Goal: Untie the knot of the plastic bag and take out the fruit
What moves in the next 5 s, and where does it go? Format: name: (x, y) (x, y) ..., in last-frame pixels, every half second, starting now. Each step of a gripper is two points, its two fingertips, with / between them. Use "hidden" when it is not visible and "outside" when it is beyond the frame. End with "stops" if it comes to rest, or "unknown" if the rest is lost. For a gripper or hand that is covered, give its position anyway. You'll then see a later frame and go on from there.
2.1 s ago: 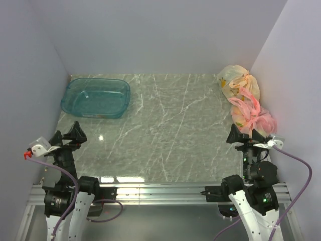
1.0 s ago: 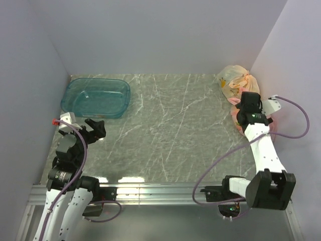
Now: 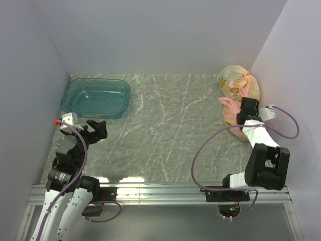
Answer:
pink plastic bag: (240, 115) (186, 120) (168, 127) (171, 127) (173, 127) (171, 129) (171, 129) (172, 130) (175, 128) (184, 130) (176, 135)
robot's left gripper: (87, 126)/(105, 121) (101, 126)/(117, 124) (129, 128)/(144, 127) (149, 118)/(163, 117) (159, 123)/(173, 124) (162, 124)/(173, 123) (169, 126)/(169, 126) (167, 128)/(167, 128) (153, 124)/(153, 124) (142, 120)/(145, 119) (163, 126)/(173, 121)
robot's right gripper: (244, 119)/(244, 119) (195, 114)/(195, 114) (170, 124)/(179, 124) (179, 125)/(183, 125) (184, 130)/(184, 130) (180, 130)/(180, 130) (181, 131)/(181, 131) (179, 123)/(187, 126) (187, 124)/(187, 124) (192, 123)/(192, 123) (185, 128)/(185, 128)

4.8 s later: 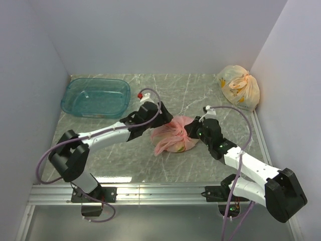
pink plastic bag: (176, 135) (176, 135) (172, 137) (171, 136) (168, 131) (165, 126) (160, 128) (160, 129) (158, 129) (153, 128) (153, 128)
robot's left gripper: (161, 121)/(172, 117) (161, 137)/(170, 131) (164, 133)/(173, 127) (166, 132)/(166, 132) (156, 125)/(156, 125) (137, 121)/(137, 121) (134, 127)/(134, 127) (135, 124)/(135, 124) (133, 125)/(133, 125) (127, 127)/(127, 127) (129, 124)/(129, 124)
robot's right gripper: (185, 126)/(185, 126) (185, 129)/(185, 129) (179, 130)/(179, 130) (179, 132)/(179, 132) (185, 126)/(185, 126) (197, 121)/(197, 121) (180, 117)/(188, 116) (158, 131)/(164, 124) (163, 123)/(163, 123) (191, 118)/(191, 118) (153, 128)/(159, 119)

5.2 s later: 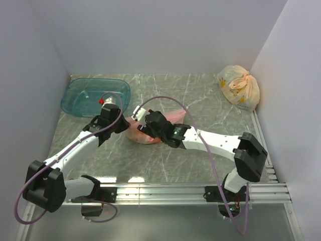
pink plastic bag: (153, 128) (154, 127) (154, 126) (154, 126) (155, 127) (159, 128) stops
robot's left gripper: (129, 125)/(129, 125) (126, 126)/(126, 126) (127, 124)/(128, 124) (141, 116)/(154, 117) (139, 122)/(148, 123) (123, 129)/(128, 127) (126, 126)/(140, 122) (134, 133)/(149, 131) (141, 138)/(155, 137) (151, 141)/(152, 141) (141, 140)/(141, 140)
robot's right gripper: (149, 127)/(155, 119) (163, 118)/(163, 118) (178, 120)/(178, 120) (173, 121)/(173, 121) (176, 121)/(176, 121) (188, 125)/(188, 125) (174, 121)/(186, 114) (165, 143)/(172, 130) (167, 146)/(172, 133) (171, 152)/(176, 140) (173, 137)/(173, 137)

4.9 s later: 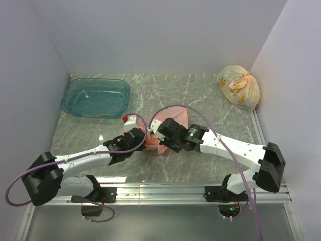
pink plastic bag: (162, 129) (156, 126) (154, 127) (154, 127) (155, 127) (158, 127) (163, 127) (162, 129) (161, 129) (161, 132) (154, 128)
robot's left gripper: (144, 141)/(144, 141) (136, 129)/(136, 129) (123, 133)/(135, 131) (162, 127)/(164, 128) (171, 131)/(173, 131) (140, 130)/(141, 130) (123, 137)/(133, 132) (129, 134)/(145, 132) (133, 133)/(149, 133) (135, 139)/(151, 140) (134, 151)/(150, 153)
robot's right gripper: (173, 143)/(173, 143) (191, 116)/(191, 116) (185, 127)/(185, 127) (184, 126)/(184, 126) (184, 125)/(184, 125) (198, 121)/(198, 121) (207, 122)/(207, 122) (188, 112)/(204, 108) (162, 125)/(171, 111) (166, 116)/(166, 116) (170, 104)/(170, 104)

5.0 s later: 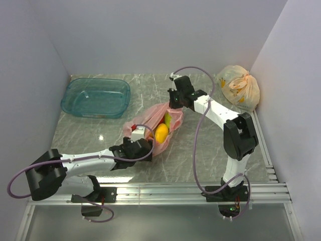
pink plastic bag: (154, 128) (161, 127) (161, 128) (161, 130) (161, 130) (160, 130) (159, 130) (159, 131) (159, 131) (159, 130) (161, 129)
yellow mango: (161, 133) (161, 134) (162, 134) (162, 136) (162, 136) (161, 135) (133, 102) (110, 98) (101, 103) (97, 105) (99, 105)
robot's left gripper: (134, 151)/(150, 152) (135, 141)/(152, 141) (151, 129)/(165, 130) (153, 131)/(168, 133) (153, 132)/(167, 135) (158, 130)/(170, 133) (140, 97)/(152, 96) (98, 97)/(107, 90) (94, 97)/(107, 88) (140, 104)/(156, 101) (155, 130)/(170, 131)
robot's right gripper: (170, 106)/(170, 106) (168, 100)/(180, 97) (178, 120)/(189, 117) (184, 127)/(189, 126) (186, 128)/(186, 128) stops

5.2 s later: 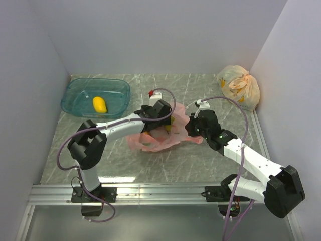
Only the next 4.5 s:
pink plastic bag: (161, 129) (162, 121) (162, 121) (161, 121) (161, 121) (161, 122) (161, 122) (162, 122) (164, 122) (168, 119)
red apple: hidden hidden hidden hidden (127, 86) (98, 91) hidden hidden (92, 93) (96, 90)
green pear: (169, 124) (171, 120) (172, 119) (173, 118) (173, 119) (173, 119) (173, 119) hidden hidden (182, 112)
orange fruit: (146, 131) hidden hidden hidden (146, 121) (146, 121) (146, 121) hidden hidden hidden
robot's left gripper: (151, 120)/(166, 120) (152, 114)/(167, 114) (154, 115)/(168, 115) (161, 116)/(175, 119) (109, 77)/(122, 69) (89, 98)/(101, 88) (97, 93)/(111, 84) (157, 111)/(172, 113) (167, 119)/(180, 121) (175, 115)/(187, 118)

